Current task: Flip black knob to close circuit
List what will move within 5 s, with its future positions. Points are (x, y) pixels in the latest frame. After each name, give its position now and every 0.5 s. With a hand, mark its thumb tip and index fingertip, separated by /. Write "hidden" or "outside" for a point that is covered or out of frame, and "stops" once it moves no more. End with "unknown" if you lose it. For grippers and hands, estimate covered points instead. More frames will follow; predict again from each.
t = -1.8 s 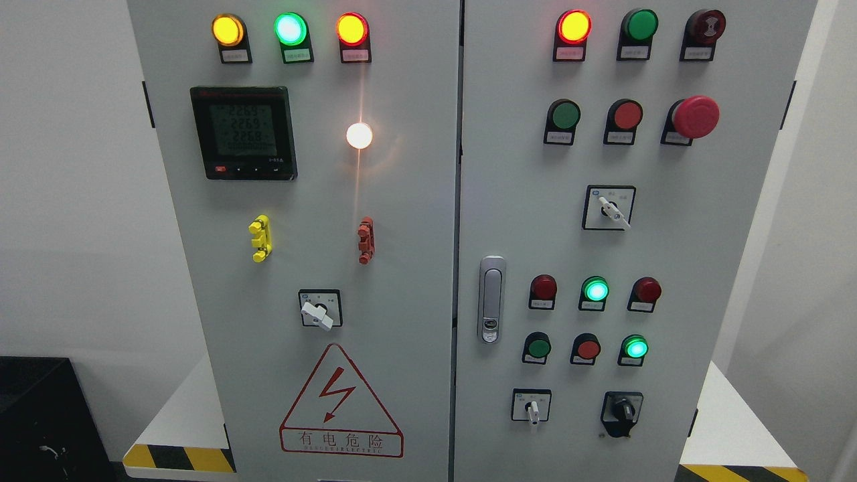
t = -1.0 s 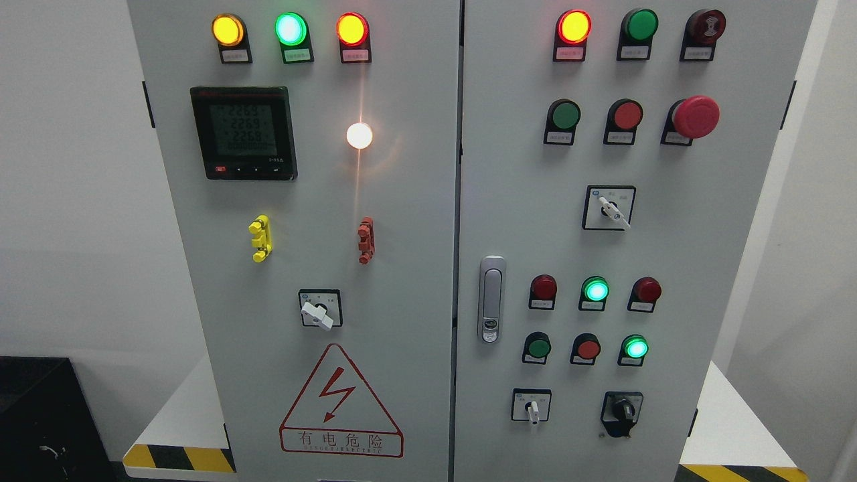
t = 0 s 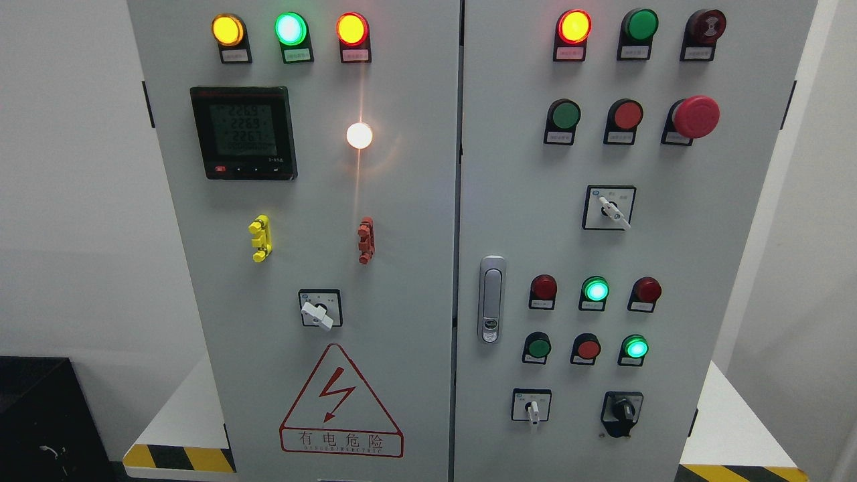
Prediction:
grey robot hand: outside outside outside outside outside outside outside (592, 470)/(645, 477) (594, 458)/(647, 471) (597, 442)/(648, 464) (601, 428)/(651, 458)

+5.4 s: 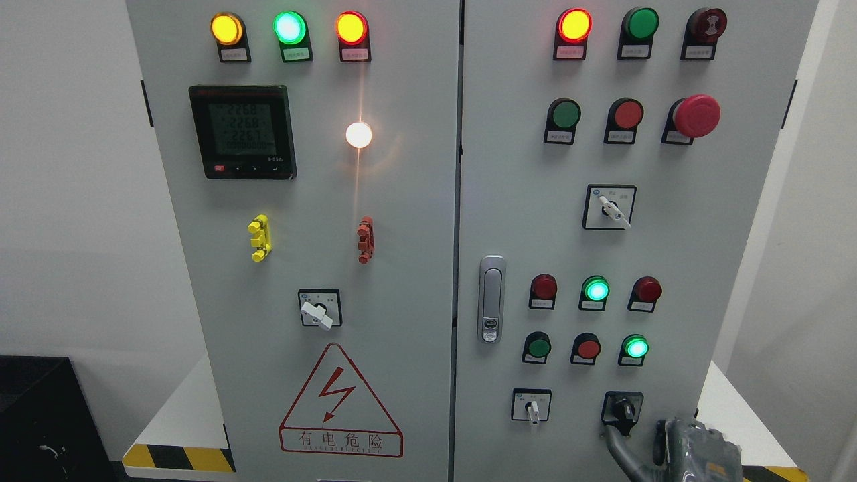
grey robot hand: (608, 427)/(659, 459) (611, 427)/(660, 459) (612, 428)/(664, 459) (620, 428)/(671, 459) (625, 428)/(675, 459) (629, 428)/(679, 458) (629, 428)/(681, 458) (628, 428)/(680, 457) (624, 427)/(676, 455) (617, 427)/(668, 457) (607, 432)/(658, 462)

